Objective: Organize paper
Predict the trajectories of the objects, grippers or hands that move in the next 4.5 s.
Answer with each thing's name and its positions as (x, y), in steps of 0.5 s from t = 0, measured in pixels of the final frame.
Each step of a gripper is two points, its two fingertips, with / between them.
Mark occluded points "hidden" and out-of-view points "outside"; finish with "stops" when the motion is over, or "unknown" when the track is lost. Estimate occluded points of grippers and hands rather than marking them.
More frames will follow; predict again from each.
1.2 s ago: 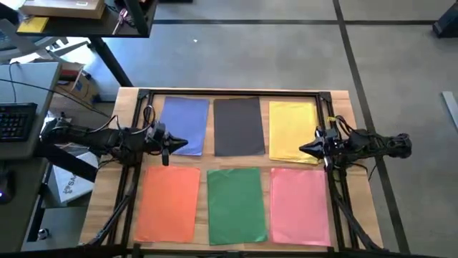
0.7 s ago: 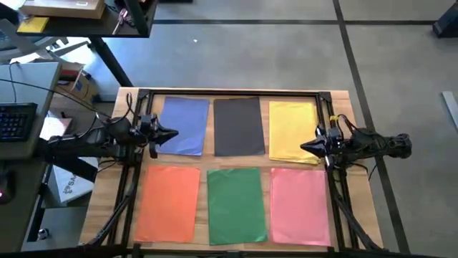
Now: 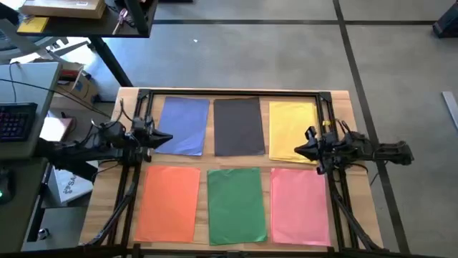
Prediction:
left gripper: (173, 136)/(173, 136) (181, 144)/(181, 144) (180, 153)/(180, 153) stops

